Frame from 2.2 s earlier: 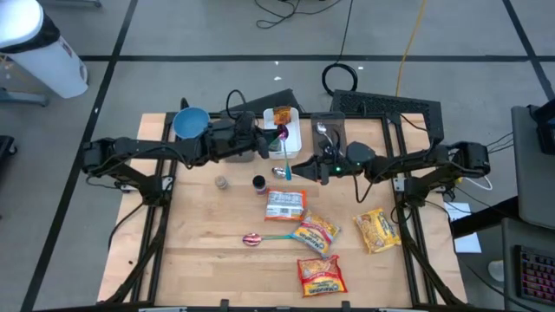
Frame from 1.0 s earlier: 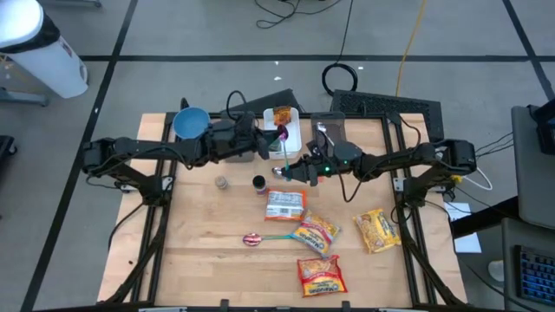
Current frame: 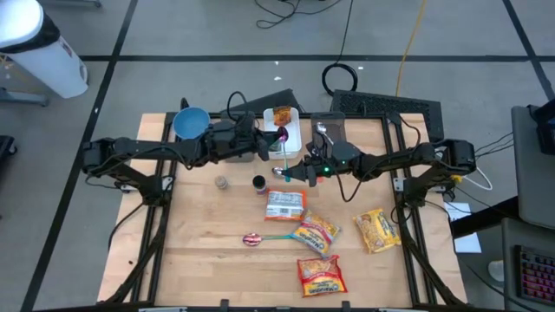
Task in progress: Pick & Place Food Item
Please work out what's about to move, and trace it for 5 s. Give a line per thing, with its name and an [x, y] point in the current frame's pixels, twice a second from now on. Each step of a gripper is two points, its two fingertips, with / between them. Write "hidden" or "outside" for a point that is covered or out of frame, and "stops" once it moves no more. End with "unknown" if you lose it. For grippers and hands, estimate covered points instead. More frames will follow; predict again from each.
iridescent purple spoon: [284, 149] [286, 149] [292, 141] [306, 130] [321, 133] [328, 136] [328, 141] [325, 131] [323, 127] [324, 130] [324, 132]
robot's left gripper: [282, 133]/[282, 134] [283, 135]/[285, 137] [277, 128]/[279, 132] [251, 122]/[253, 128] [232, 125]/[235, 131] [240, 126]/[243, 131] [250, 133]/[253, 138] stops
robot's right gripper: [282, 174]/[282, 174] [282, 174]/[282, 174] [285, 165]/[285, 165] [306, 147]/[306, 147] [324, 153]/[324, 153] [326, 156]/[326, 156] [330, 165]/[330, 165] [326, 148]/[326, 148] [330, 141]/[330, 141] [335, 141]/[336, 141] [338, 145]/[338, 145]

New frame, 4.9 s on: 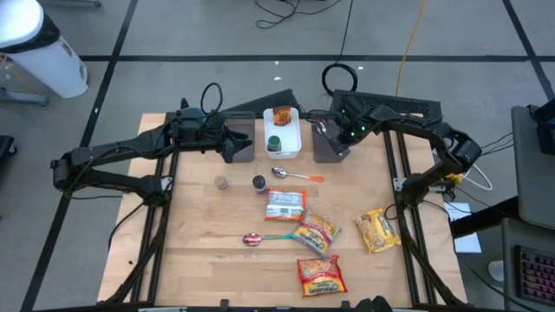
robot's left gripper: [249, 137]/[253, 142] [249, 135]/[253, 141] [249, 135]/[253, 141] [255, 140]/[259, 145] [257, 140]/[261, 145] [257, 140]/[261, 145] [258, 141]/[261, 146] [238, 133]/[239, 139] [208, 144]/[210, 150] [211, 144]/[214, 151] [231, 153]/[233, 160]
robot's right gripper: [339, 145]/[339, 145] [337, 149]/[337, 149] [335, 149]/[335, 149] [334, 149]/[334, 149] [332, 151]/[332, 151] [332, 152]/[333, 151] [328, 148]/[332, 146] [324, 124]/[329, 122] [309, 120]/[312, 120] [295, 150]/[295, 148] [283, 181]/[285, 175]

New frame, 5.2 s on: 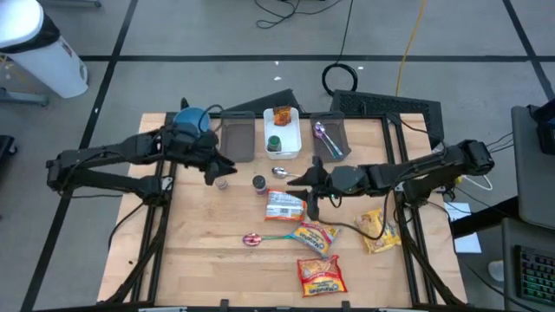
robot's left gripper: [235, 166]/[238, 172] [219, 195]/[225, 200] [193, 192]/[201, 196] [205, 189]/[211, 192] [211, 190]/[218, 194] [209, 190]/[217, 193] [208, 192]/[216, 195] [205, 192]/[220, 196] [209, 196]/[224, 203] [210, 191]/[225, 200] [208, 178]/[224, 189]
robot's right gripper: [286, 192]/[287, 185] [293, 199]/[294, 192] [289, 192]/[291, 186] [288, 178]/[289, 173] [287, 169]/[289, 164] stops

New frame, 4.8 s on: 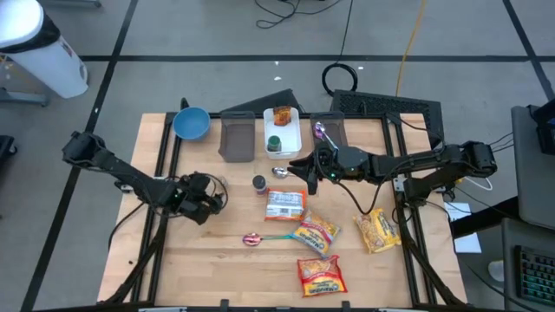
robot's left gripper: [208, 182]/[224, 193] [208, 178]/[224, 188] [211, 182]/[227, 190] [214, 181]/[230, 190] [216, 184]/[232, 193] [216, 184]/[232, 192] [220, 186]/[228, 190] [227, 189]/[230, 191] [226, 191]/[232, 196] [222, 186]/[234, 195] [221, 177]/[235, 184]

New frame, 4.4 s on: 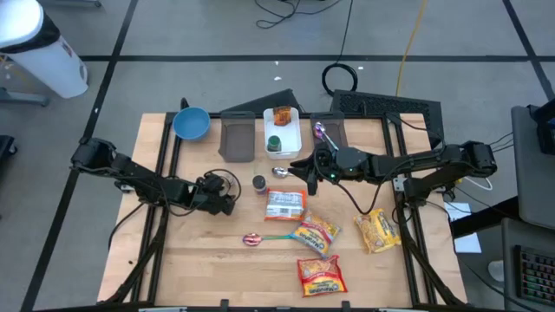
small clear spice jar: [221, 183] hidden hidden hidden hidden [240, 191] [243, 181] [253, 175] [269, 175] stops
robot's left gripper: [223, 188]/[235, 196] [221, 178]/[235, 185] [223, 176]/[236, 183] [225, 178]/[235, 184] [226, 178]/[234, 183] [238, 193]/[243, 198] [246, 182]/[248, 188] [256, 178]/[256, 185] [269, 175]/[270, 184] [271, 173]/[272, 183] [274, 173]/[275, 183]
robot's right gripper: [288, 170]/[290, 165] [288, 170]/[290, 165] [288, 170]/[290, 165] [288, 170]/[290, 165] [288, 170]/[290, 165] [288, 170]/[290, 165] [287, 181]/[288, 175] [283, 182]/[283, 171] [277, 175]/[277, 162] [269, 175]/[269, 163] [269, 174]/[269, 163]

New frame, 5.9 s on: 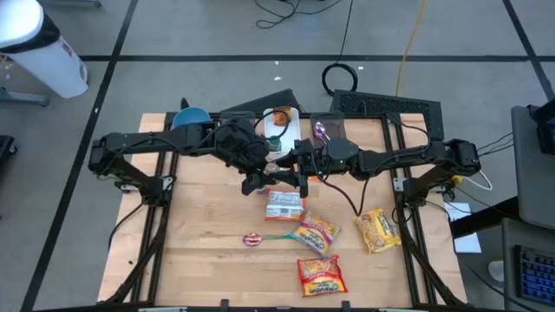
small clear spice jar: [271, 172] [271, 172] [272, 171] [273, 170] [282, 161] [292, 150] [296, 144] [296, 139] [278, 122] [279, 125] [280, 128]
robot's left gripper: [275, 173]/[275, 183] [275, 171]/[276, 185] [274, 172]/[275, 188] [264, 160]/[267, 176] [247, 144]/[251, 160] [221, 127]/[227, 142] [234, 142]/[238, 154] [239, 139]/[242, 150] [236, 129]/[240, 141] [234, 121]/[240, 131] [257, 124]/[264, 127]
robot's right gripper: [269, 173]/[269, 165] [269, 173]/[269, 165] [269, 173]/[269, 165] [270, 173]/[270, 165] [279, 168]/[280, 159] [289, 146]/[292, 139] [297, 151]/[301, 146] [290, 137]/[296, 133] [273, 123]/[279, 117] [278, 122]/[282, 116] [276, 131]/[279, 121]

